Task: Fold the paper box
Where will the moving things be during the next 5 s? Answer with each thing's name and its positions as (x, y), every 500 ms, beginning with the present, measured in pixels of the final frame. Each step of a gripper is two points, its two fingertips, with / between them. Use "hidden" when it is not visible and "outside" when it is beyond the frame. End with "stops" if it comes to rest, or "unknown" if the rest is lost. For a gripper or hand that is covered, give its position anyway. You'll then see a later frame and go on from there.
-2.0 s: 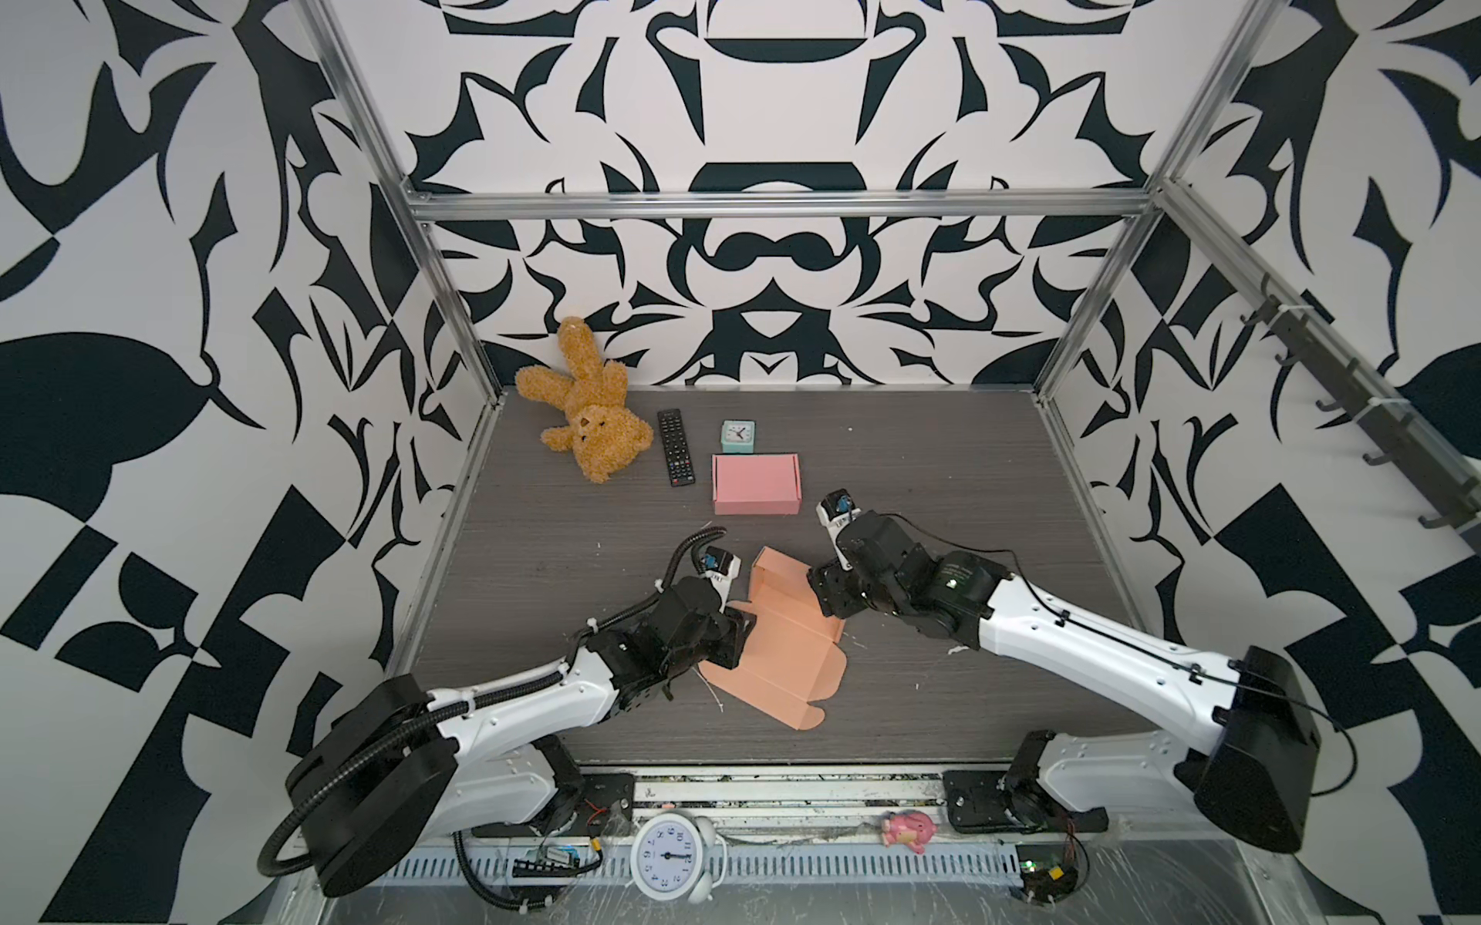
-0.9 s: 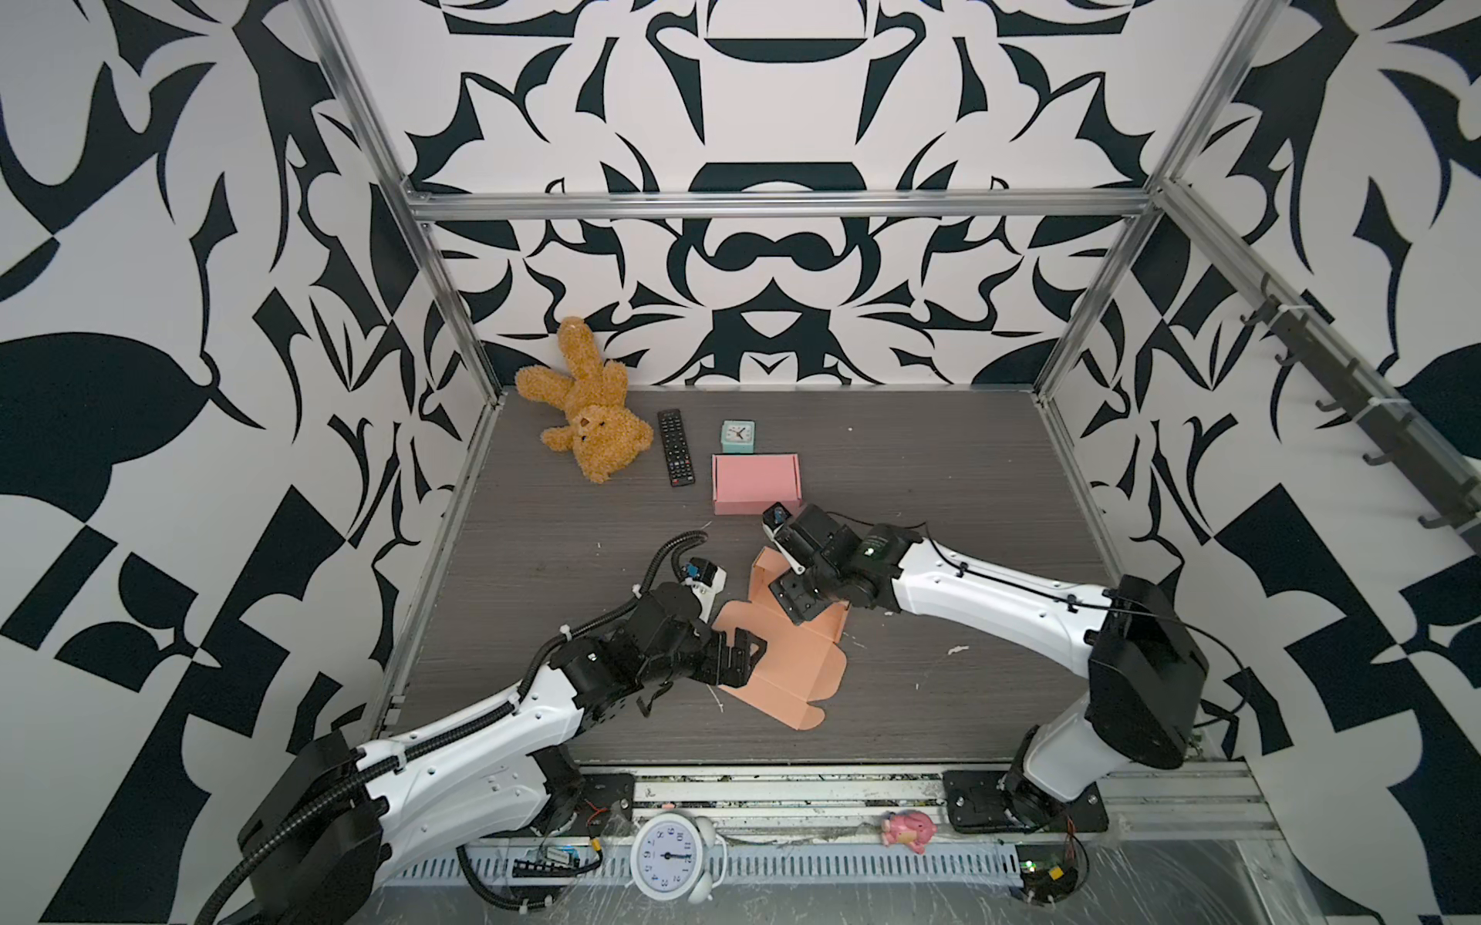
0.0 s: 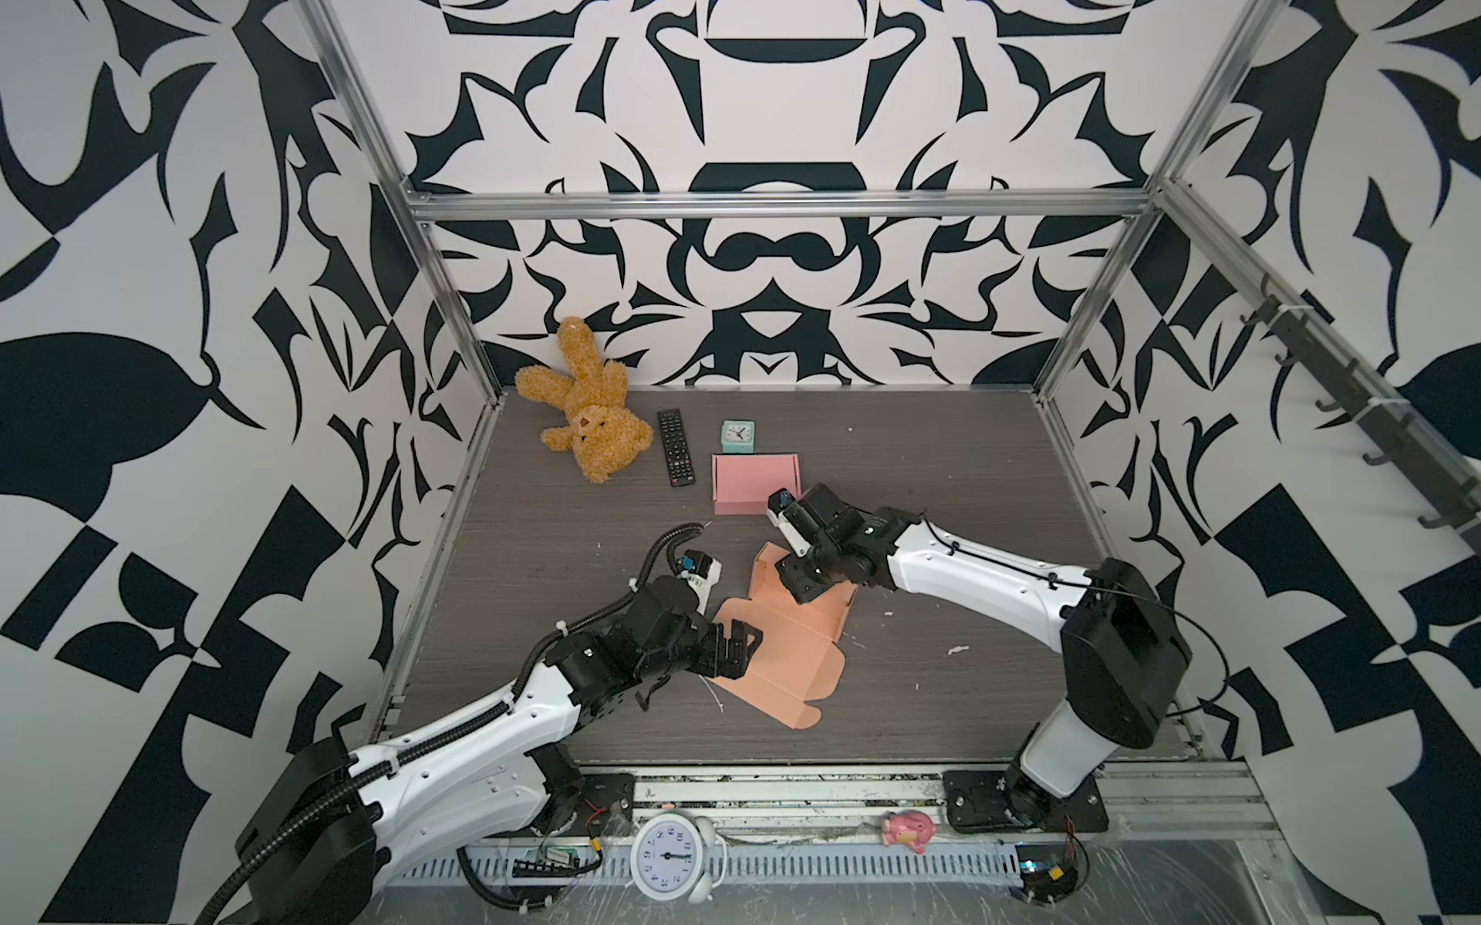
orange paper box: (784, 634) (782, 617) (794, 606) (800, 597) (803, 590) (805, 585) (806, 587) (807, 589) (806, 590) (802, 604) (780, 616)
robot's left gripper: (706, 623)/(759, 635) (701, 616)/(754, 628) (691, 601)/(742, 603) (698, 611)/(743, 602) (724, 614)/(755, 600) (744, 596)/(758, 588) stops
robot's right gripper: (784, 580)/(813, 561) (789, 573)/(814, 560) (812, 571)/(835, 566) (831, 567)/(852, 568) (838, 571)/(857, 574) (837, 566)/(854, 569) (834, 564)/(858, 568) (836, 555)/(872, 559) (860, 555)/(904, 554) (869, 554)/(912, 546) (818, 587)/(853, 553)

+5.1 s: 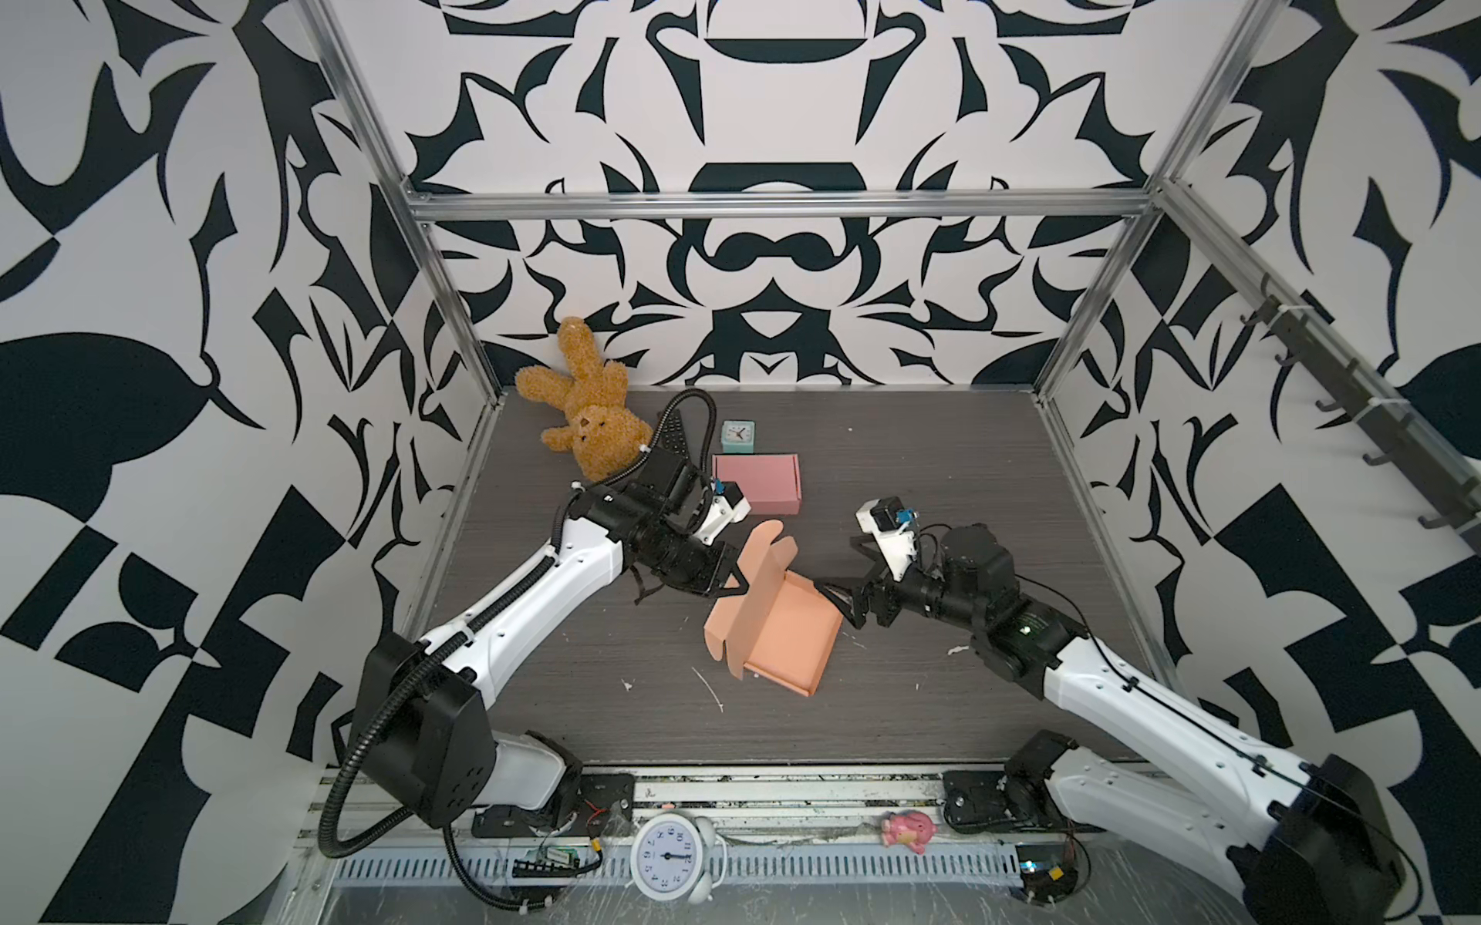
robot's left gripper: (743, 589)/(745, 590) (741, 590)/(743, 591) (738, 590)/(740, 591) (739, 588)/(741, 589) (735, 587)/(738, 588) (723, 580)/(745, 589) (702, 583)/(740, 596) (707, 574)/(746, 584) (712, 573)/(750, 585) (718, 575)/(754, 587) (728, 576)/(749, 583)
robot's right gripper: (815, 581)/(849, 544) (799, 587)/(821, 538) (793, 569)/(804, 522) (773, 571)/(777, 536) (775, 557)/(776, 551) (780, 554)/(780, 553) (795, 558)/(795, 557) (818, 566)/(818, 565) (835, 568)/(835, 568) stops

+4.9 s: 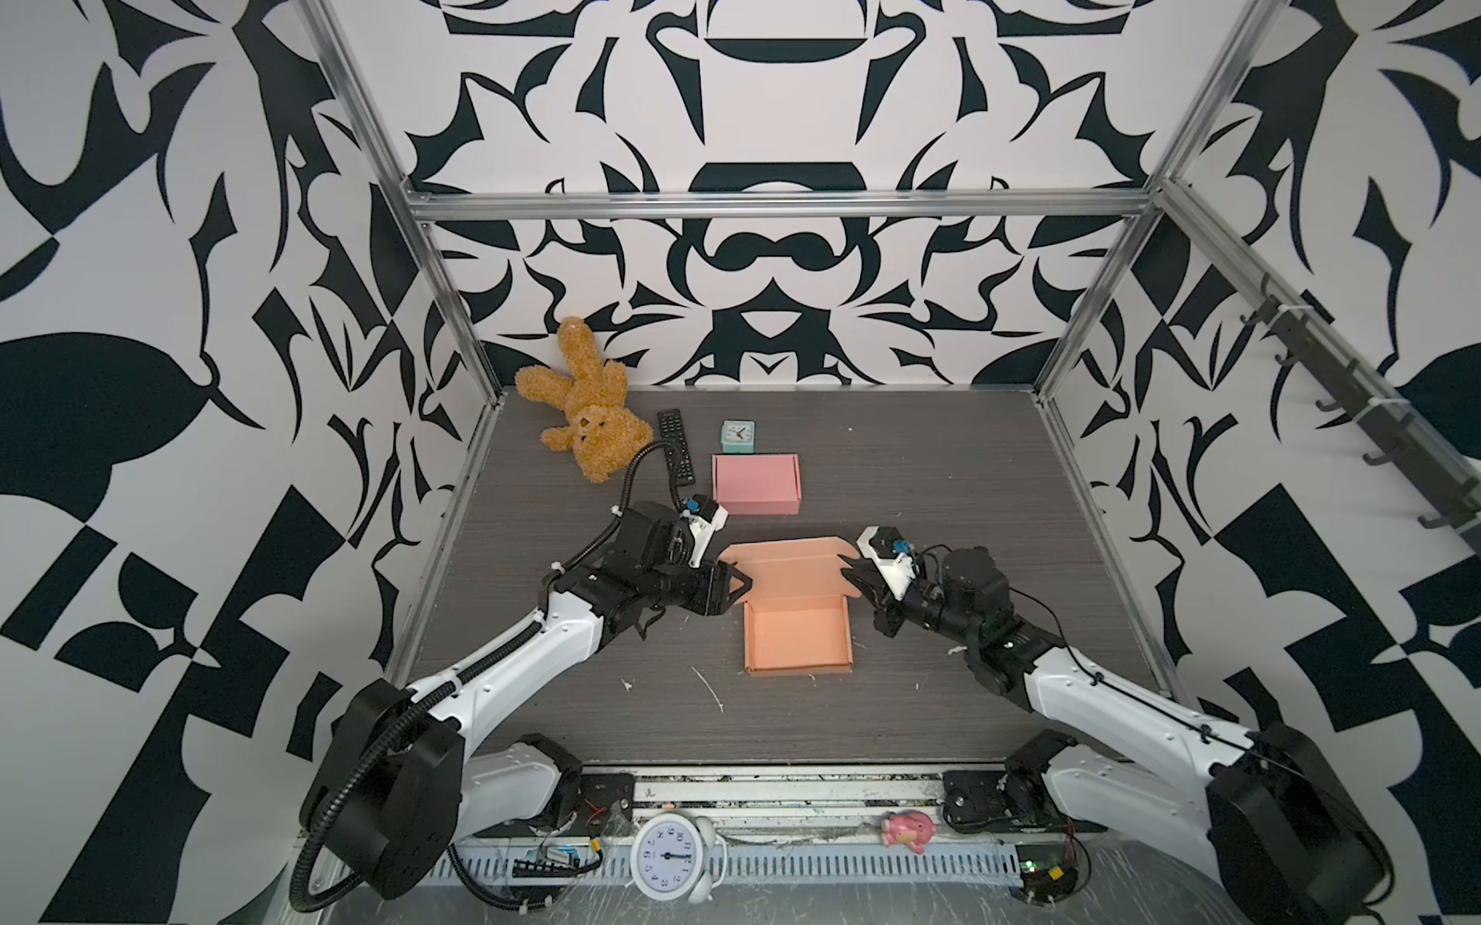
orange paper box: (794, 604) (794, 604) (792, 601) (793, 599) (794, 599) (791, 592) (787, 578) stops

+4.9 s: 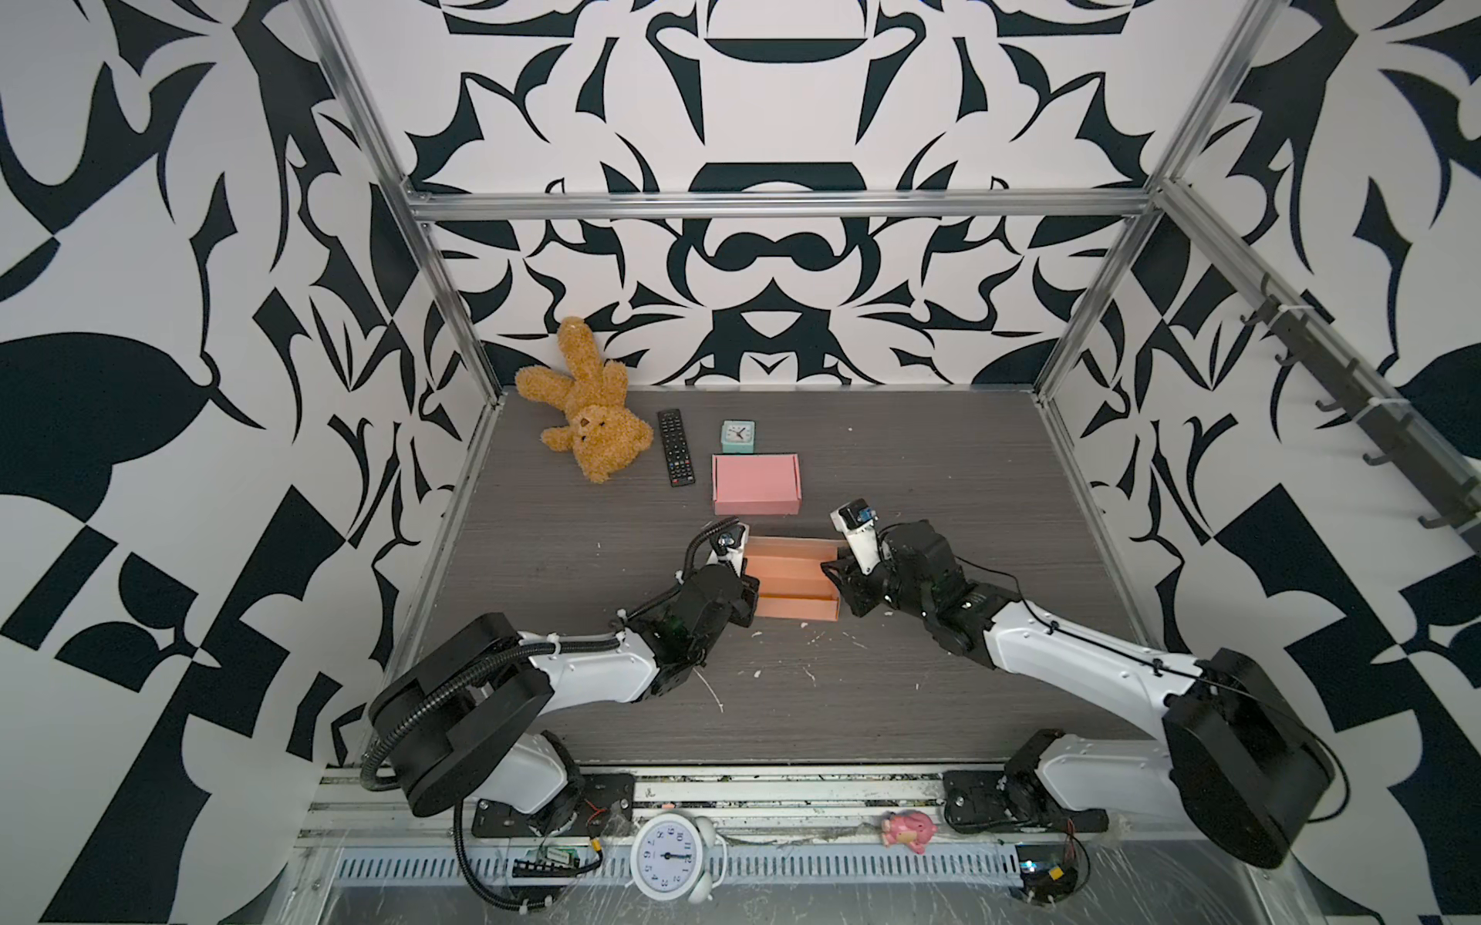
robot's left gripper: (743, 562)/(745, 563) (748, 568)/(750, 569) (752, 573)/(756, 574) (753, 586)/(773, 596) (726, 603)/(769, 627) (724, 550)/(770, 567) (723, 554)/(764, 558) (728, 560)/(768, 564) (728, 573)/(768, 575) (728, 584)/(767, 585) (730, 592)/(769, 594)
robot's right gripper: (821, 567)/(835, 557) (824, 570)/(842, 558) (840, 584)/(865, 566) (854, 584)/(881, 566) (850, 553)/(880, 537) (833, 530)/(864, 515) (829, 530)/(858, 518) (831, 554)/(859, 544) (833, 567)/(860, 558) (834, 572)/(860, 564) (836, 581)/(862, 574)

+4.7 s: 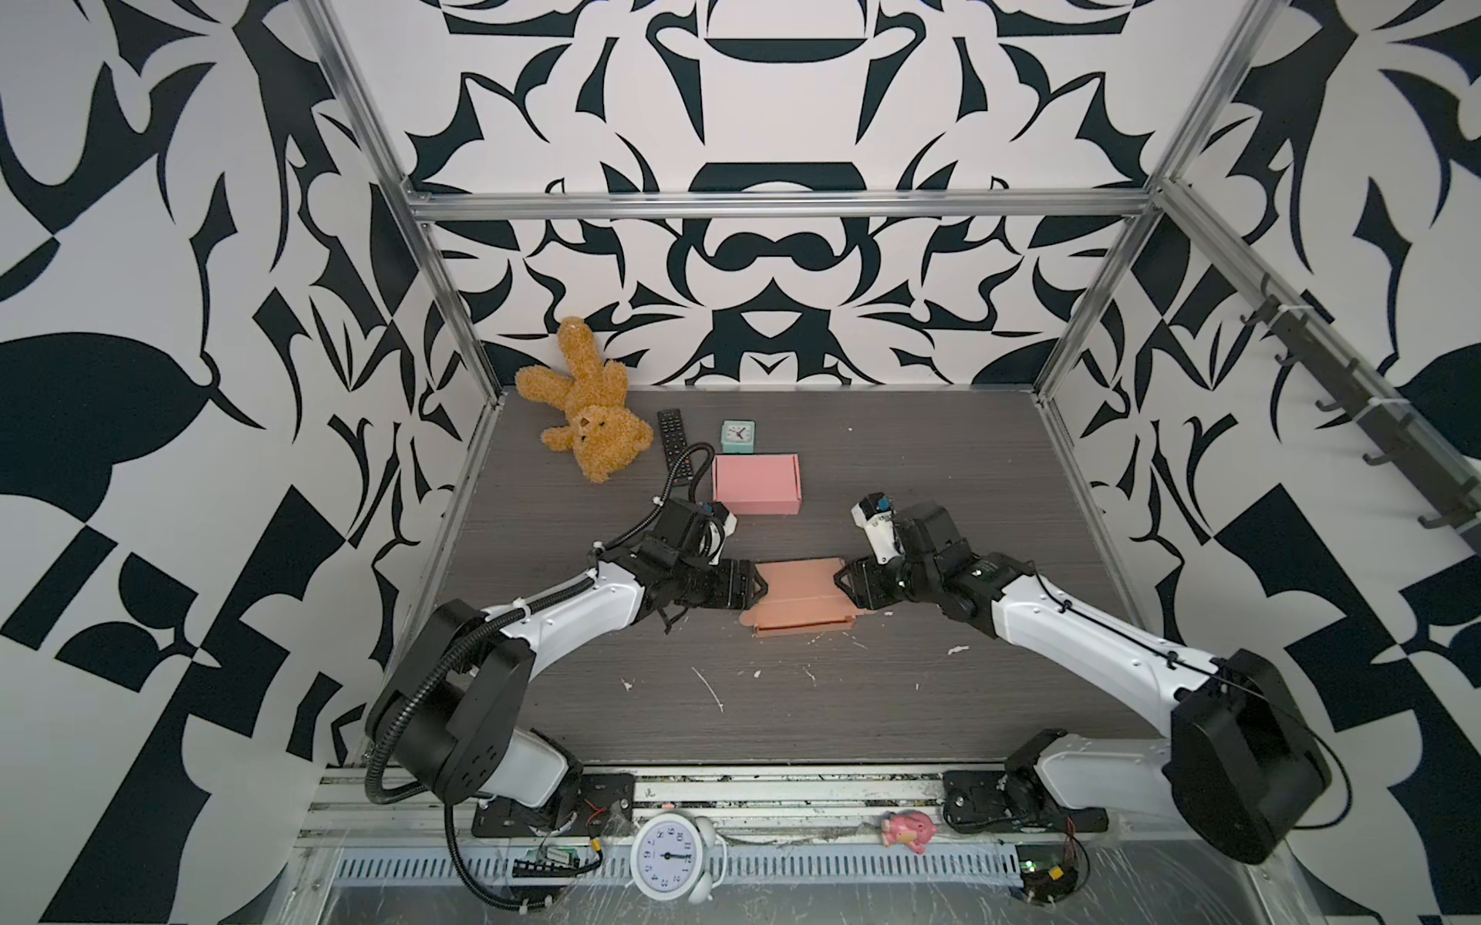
robot's right gripper: (835, 579)/(862, 571) (836, 584)/(862, 576) (838, 593)/(863, 587) (836, 595)/(861, 588) (834, 600)/(859, 594) (834, 607)/(859, 601) (835, 608)/(859, 602) (831, 611)/(854, 605) (824, 621)/(847, 615) (826, 619)/(851, 612) (836, 634)/(869, 623)

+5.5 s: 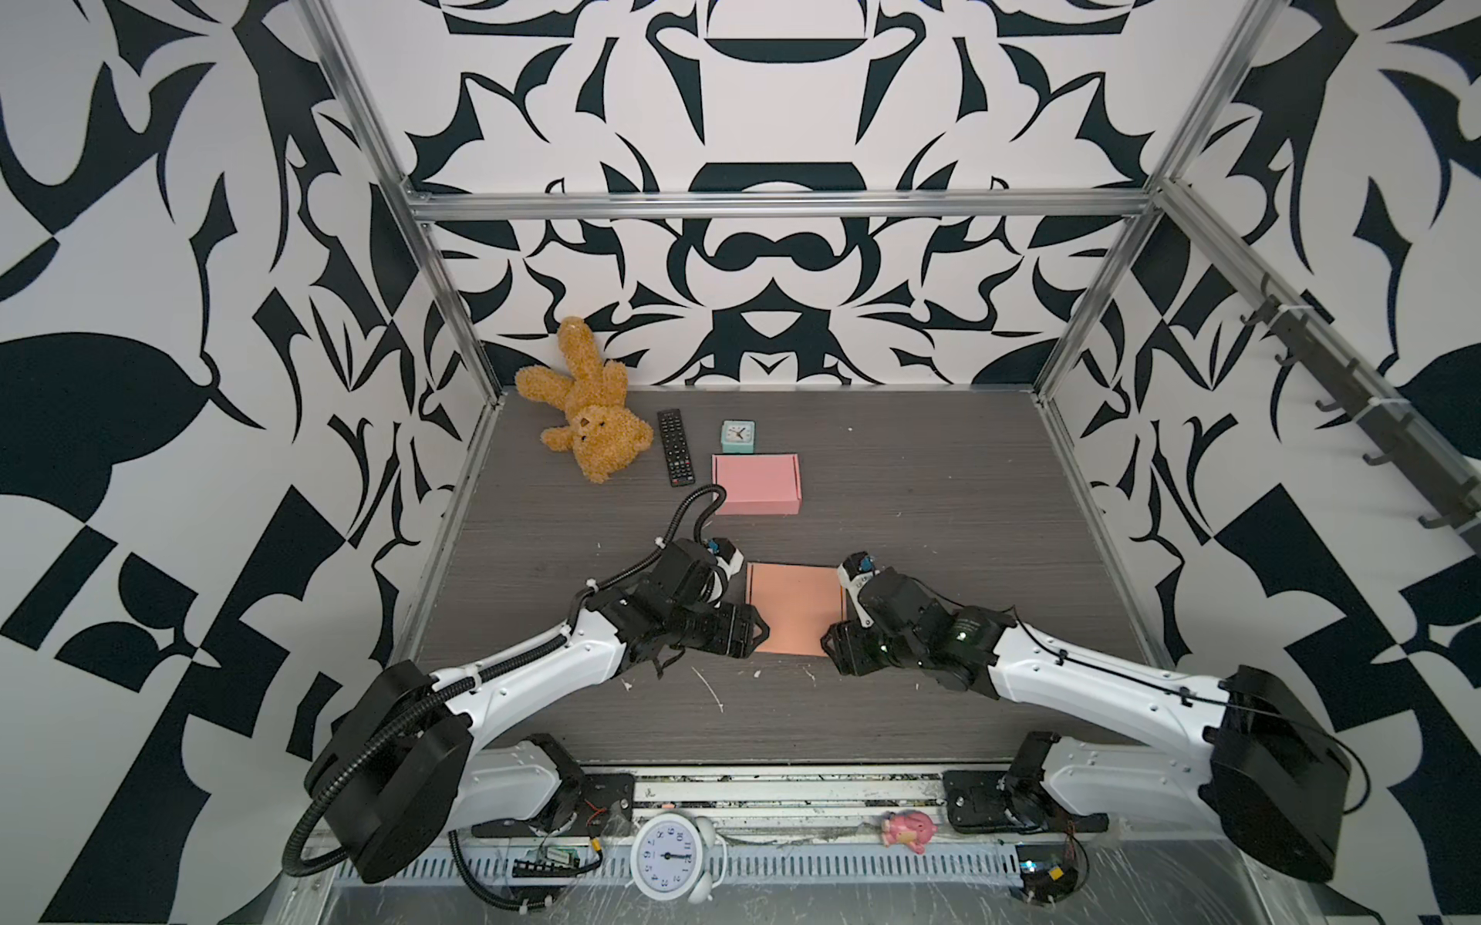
robot's left gripper: (729, 625)/(767, 633) (737, 631)/(774, 637) (746, 634)/(782, 640) (747, 635)/(782, 641) (747, 636)/(781, 641) (746, 640)/(778, 644) (747, 641)/(776, 645) (740, 637)/(770, 642) (738, 618)/(769, 624) (747, 570)/(781, 575) (751, 570)/(783, 574)

